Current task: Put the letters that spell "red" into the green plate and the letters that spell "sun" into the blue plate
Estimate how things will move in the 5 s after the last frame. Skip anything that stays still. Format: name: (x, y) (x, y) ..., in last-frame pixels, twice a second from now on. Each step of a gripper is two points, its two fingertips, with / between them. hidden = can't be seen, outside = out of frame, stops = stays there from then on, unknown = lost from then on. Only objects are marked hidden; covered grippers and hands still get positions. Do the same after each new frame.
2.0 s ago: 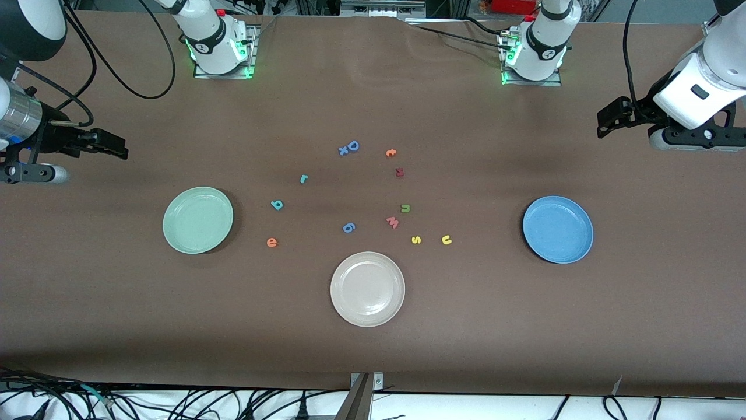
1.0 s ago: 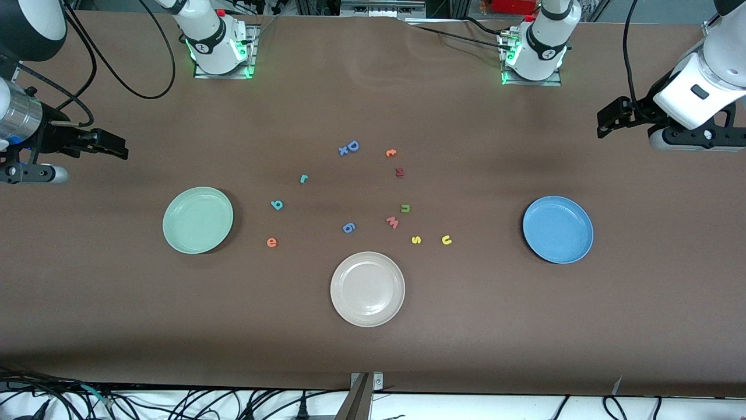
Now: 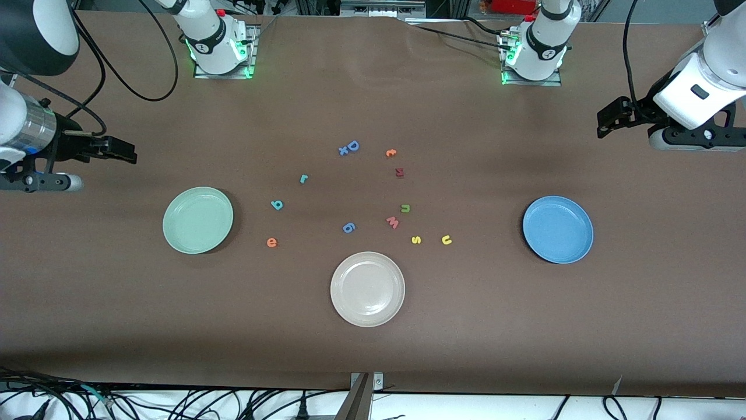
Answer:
robot's left gripper: (600, 133)/(646, 135) (600, 133)/(646, 135) (589, 128)/(634, 131) (538, 130)/(581, 138) (496, 179)/(533, 189) (445, 214)/(477, 225) (413, 225)/(444, 232) (402, 231)/(430, 238) (405, 235)/(428, 243) (409, 237)/(423, 242) (412, 239)/(421, 242)
robot's right gripper: (91, 159)/(134, 160) (118, 179)/(158, 179) (175, 205)/(212, 208) (222, 228)/(254, 235) (242, 235)/(271, 245) (254, 235)/(282, 244) (254, 234)/(281, 243) (261, 237)/(280, 244) (265, 240)/(275, 243) stops

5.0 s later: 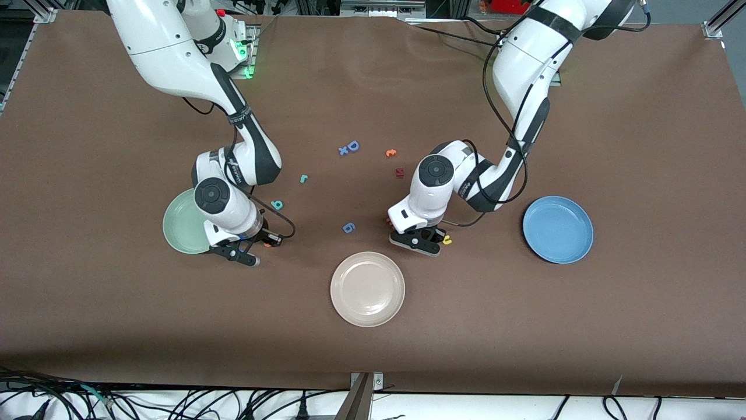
orange letter e: (272, 243) (255, 238) (214, 220) (201, 210) (203, 216) stops
robot's left gripper: (412, 239)/(420, 242) (430, 235)/(440, 237) (476, 238)/(485, 242) (533, 241)/(542, 245) (545, 230)/(554, 233) (545, 228)/(555, 231) (536, 224)/(566, 234) (518, 221)/(550, 234) (508, 224)/(541, 237) (502, 222)/(534, 235) (502, 222)/(535, 235)
robot's right gripper: (264, 240)/(273, 243) (240, 234)/(249, 237) (196, 220)/(206, 222) (189, 210)/(199, 211) (181, 209)/(204, 212) (198, 206)/(227, 213) (238, 195)/(265, 206) (257, 197)/(283, 210) (260, 201)/(285, 214) (264, 202)/(284, 212) (267, 203)/(283, 212)

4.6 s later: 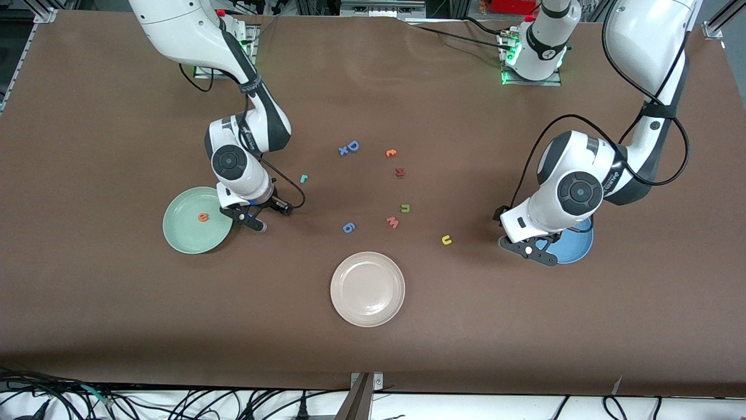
teal letter d: hidden hidden hidden hidden hidden (246, 216) (235, 215) (220, 214) hidden hidden (217, 215)
robot's left gripper: (502, 222)/(534, 235) (502, 223)/(535, 235) (495, 222)/(528, 234) (454, 221)/(485, 230) (440, 232)/(470, 240) (433, 233)/(463, 240) (432, 235)/(459, 241) (439, 240)/(449, 242) (459, 239)/(469, 240) (503, 240)/(514, 242) (533, 230)/(543, 234)
robot's right gripper: (265, 203)/(284, 212) (268, 204)/(283, 211) (271, 205)/(282, 210) (272, 205)/(282, 210) (272, 206)/(282, 211) (259, 210)/(271, 215) (210, 213)/(222, 216) (192, 213)/(208, 216) (195, 210)/(225, 217) (245, 205)/(272, 217) (276, 190)/(299, 205)

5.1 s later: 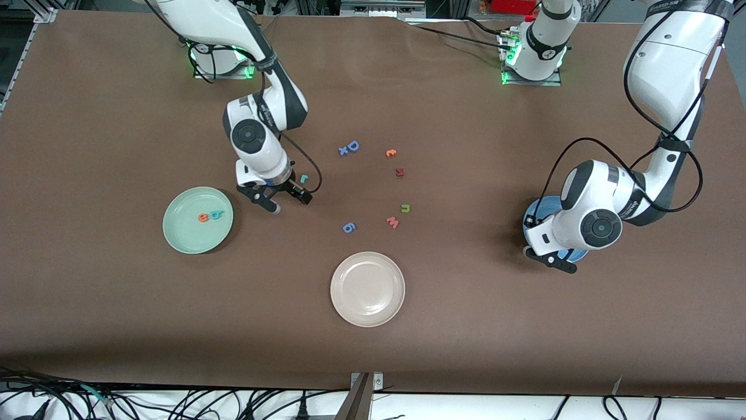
teal letter r: (303, 178) hidden (303, 178) (303, 178) (303, 178) (303, 178) (297, 183) (255, 194) (199, 200) (181, 208) (181, 210)
robot's left gripper: (534, 226)/(544, 229) (533, 212)/(544, 216) (519, 208)/(549, 220) (467, 200)/(499, 210) (412, 204)/(443, 209) (397, 204)/(426, 209) (394, 206)/(419, 209) (403, 212)/(411, 213) (421, 220)/(429, 220) (455, 221)/(464, 222) (527, 228)/(535, 230)
robot's right gripper: (281, 186)/(304, 201) (288, 178)/(309, 192) (296, 174)/(312, 184) (301, 176)/(311, 182) (303, 177)/(309, 181) (303, 178)/(308, 181) (296, 180)/(301, 183) (256, 191)/(261, 193) (198, 198)/(204, 200) (163, 202)/(179, 204) (157, 205)/(190, 209)

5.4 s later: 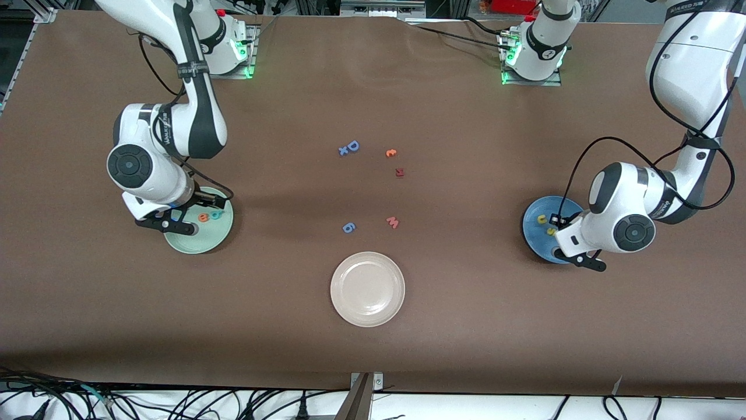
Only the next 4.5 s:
robot's left gripper: (558, 222)/(567, 225) (555, 219)/(572, 225) (555, 210)/(588, 223) (558, 190)/(597, 203) (595, 184)/(643, 189) (594, 156)/(642, 163) (591, 164)/(636, 164) stops
robot's right gripper: (183, 198)/(217, 205) (196, 187)/(231, 196) (196, 175)/(233, 182) (158, 164)/(198, 171) (104, 143)/(147, 147) (96, 131)/(139, 134) (93, 133)/(137, 137) stops

